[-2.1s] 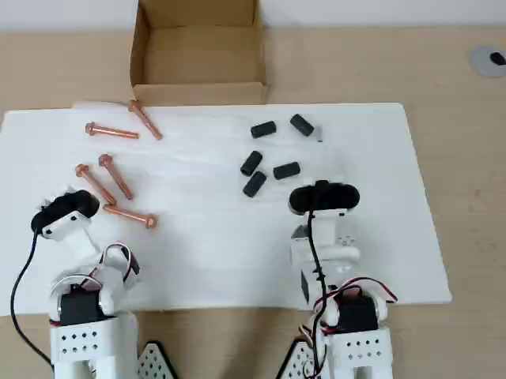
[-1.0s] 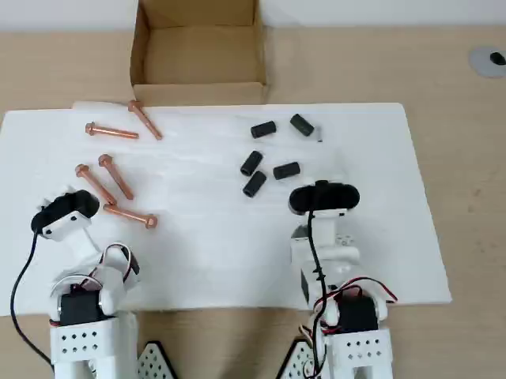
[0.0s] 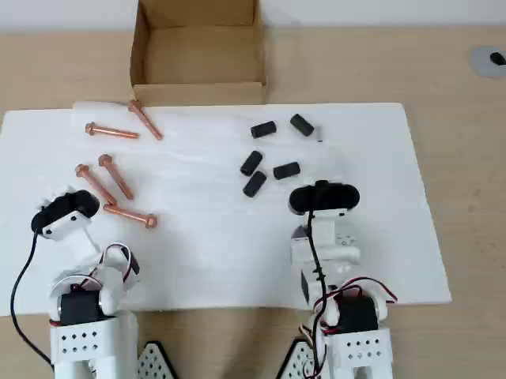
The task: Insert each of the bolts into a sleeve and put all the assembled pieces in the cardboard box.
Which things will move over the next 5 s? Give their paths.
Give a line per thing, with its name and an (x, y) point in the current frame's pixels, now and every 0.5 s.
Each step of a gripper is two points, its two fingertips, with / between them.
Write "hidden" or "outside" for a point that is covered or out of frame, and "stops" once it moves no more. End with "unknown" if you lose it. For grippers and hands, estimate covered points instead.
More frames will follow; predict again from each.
left gripper: (100, 249)/(108, 244) (100, 249)/(108, 244) (100, 249)/(108, 244) (97, 249)/(105, 244) (88, 236)/(97, 230) (77, 216)/(88, 210) (70, 203)/(84, 197) (56, 188)/(70, 177) (66, 186)/(83, 160) (76, 188)/(91, 166) (81, 184)/(91, 174)
right gripper: (304, 225)/(315, 224) (304, 225)/(315, 224) (304, 225)/(315, 224) (299, 226)/(309, 225) (305, 216)/(316, 216) (319, 197)/(330, 197) (314, 175)/(326, 174) (290, 174)/(300, 167) stops

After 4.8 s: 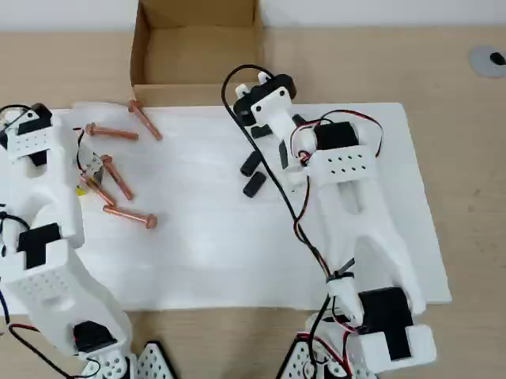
copper bolt: (96, 187) (92, 177) (90, 163) (73, 161) (75, 184) (77, 193) (74, 199) (77, 209) (81, 219) (81, 219) (77, 201)
copper bolt: (131, 216) (128, 223) (126, 227) stops
left gripper: (82, 190)/(92, 178) (80, 175)/(90, 166) (80, 159)/(91, 153) (69, 165)/(82, 160) (67, 188)/(82, 185) (69, 193)/(84, 189) (67, 197)/(82, 192) (70, 201)/(85, 197) (72, 206)/(87, 202) (72, 206)/(87, 202) (65, 192)/(81, 187)
right gripper: (290, 174)/(300, 167) (290, 174)/(300, 165) (287, 169)/(298, 158) (272, 150)/(289, 131) (272, 141)/(285, 117) (274, 142)/(282, 116) (268, 150)/(273, 122) (267, 151)/(271, 123) (266, 152)/(270, 123) (270, 139)/(270, 125) (276, 118)/(280, 103)

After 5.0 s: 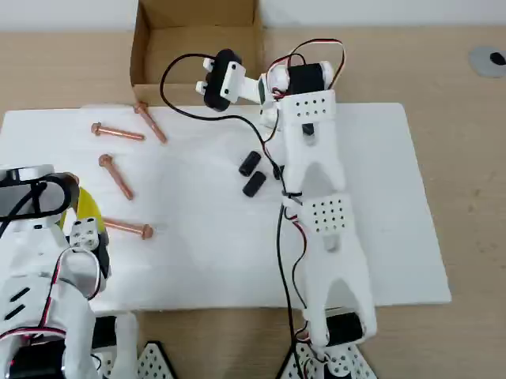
copper bolt: (77, 201) (61, 175) (47, 155) (117, 157) (146, 170) (130, 165) (128, 158) (141, 151) (151, 148) (159, 144) (165, 159)
black sleeve: hidden hidden hidden hidden (179, 192) (175, 180) (172, 173) (172, 174) hidden hidden (171, 174)
left gripper: (65, 192)/(81, 187) (47, 169)/(63, 160) (32, 152)/(48, 139) (105, 152)/(123, 143) (136, 167)/(156, 158) (117, 162)/(137, 152) (113, 155)/(133, 144) (128, 147)/(147, 137) (139, 142)/(157, 136) (149, 137)/(166, 133) (153, 154)/(170, 153)
right gripper: (276, 118)/(280, 103) (288, 81)/(304, 72) (236, 145)/(255, 129) (200, 200)/(216, 186) (170, 198)/(187, 186) (164, 184)/(182, 170) (160, 176)/(179, 161) stops

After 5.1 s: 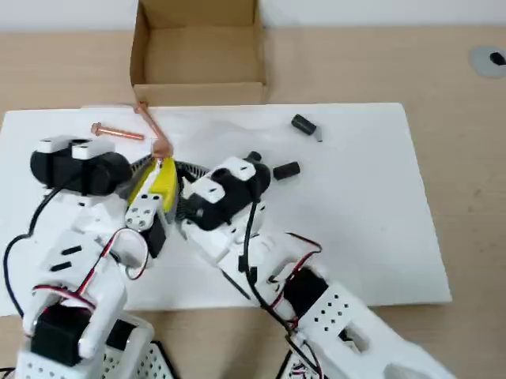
copper bolt: (166, 163) (188, 165) hidden hidden hidden hidden hidden (239, 73) stops
copper bolt: hidden (115, 176) (115, 176) (115, 176) (115, 176) (115, 176) (115, 176) (115, 176) (115, 182) (99, 147) (93, 150)
black sleeve: (171, 174) (189, 168) hidden hidden hidden hidden hidden (240, 77) stops
left gripper: (153, 159)/(171, 158) (139, 175)/(177, 175) (81, 196)/(130, 188) (78, 203)/(126, 187) (74, 194)/(115, 169) (78, 183)/(111, 154) (89, 170)/(114, 134) (101, 174)/(120, 140) (103, 181)/(115, 165) (86, 142)/(97, 133) (83, 145)/(94, 136)
right gripper: (161, 178)/(178, 162) (178, 171)/(196, 154) (192, 74)/(208, 66) (207, 64)/(222, 59) (223, 74)/(238, 68) (229, 77)/(251, 69) (235, 70)/(260, 62) (247, 72)/(272, 64) (249, 73)/(274, 66) (251, 72)/(276, 64) (265, 91)/(288, 78)

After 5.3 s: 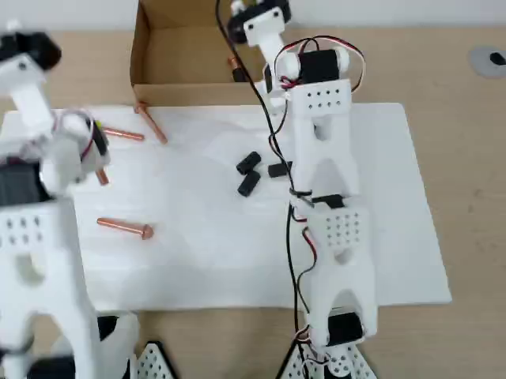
copper bolt: (91, 159) (91, 173) (92, 181) (93, 183) (94, 185) (95, 186) (95, 186) (96, 188) (97, 194) stops
black sleeve: (248, 163) (248, 163) (248, 163) (248, 163) (248, 163) (240, 153) (225, 130) (216, 108) stops
left gripper: (84, 155)/(96, 146) (83, 166)/(95, 158) (83, 174)/(95, 166) (84, 175)/(97, 168) (86, 177)/(98, 170) (86, 178)/(99, 171) (86, 178)/(99, 171) (87, 181)/(100, 174) (89, 187)/(101, 180) stops
right gripper: (276, 106)/(297, 88) (283, 132)/(296, 109) (286, 150)/(293, 124) (283, 156)/(289, 129) (280, 163)/(285, 135) (277, 150)/(285, 126) (280, 140)/(291, 117) (283, 151)/(295, 128) (278, 166)/(291, 143) (271, 178)/(285, 154) (272, 172)/(282, 154)

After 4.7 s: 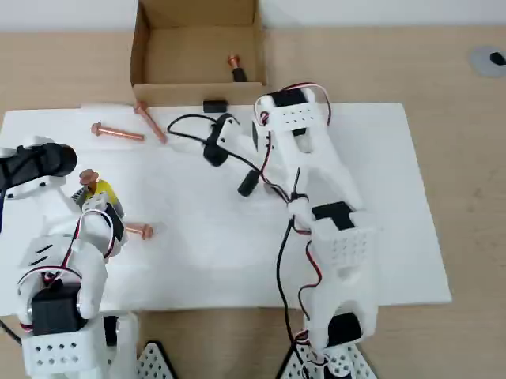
copper bolt: (97, 194) (97, 194) (97, 194) (99, 201) (99, 201) (99, 201) (85, 159) (71, 137) (95, 146) (119, 156) (143, 166)
black sleeve: hidden hidden hidden hidden hidden hidden (266, 92) (206, 171) (197, 182) (188, 192) (179, 203)
left gripper: (89, 187)/(101, 180) (89, 187)/(101, 180) (89, 187)/(101, 180) (90, 193)/(103, 186) (90, 193)/(103, 186) (90, 193)/(103, 186) (69, 153)/(83, 144) (52, 130)/(69, 118) (76, 141)/(94, 129) (101, 151)/(120, 140) (125, 162)/(145, 152)
right gripper: (269, 182)/(283, 159) (274, 165)/(281, 151) (282, 148)/(290, 134) (283, 141)/(292, 127) (287, 104)/(296, 90) (299, 85)/(311, 69) (258, 103)/(277, 88) (198, 181)/(217, 165) (190, 191)/(208, 175) (182, 202)/(199, 185) (173, 212)/(190, 195)

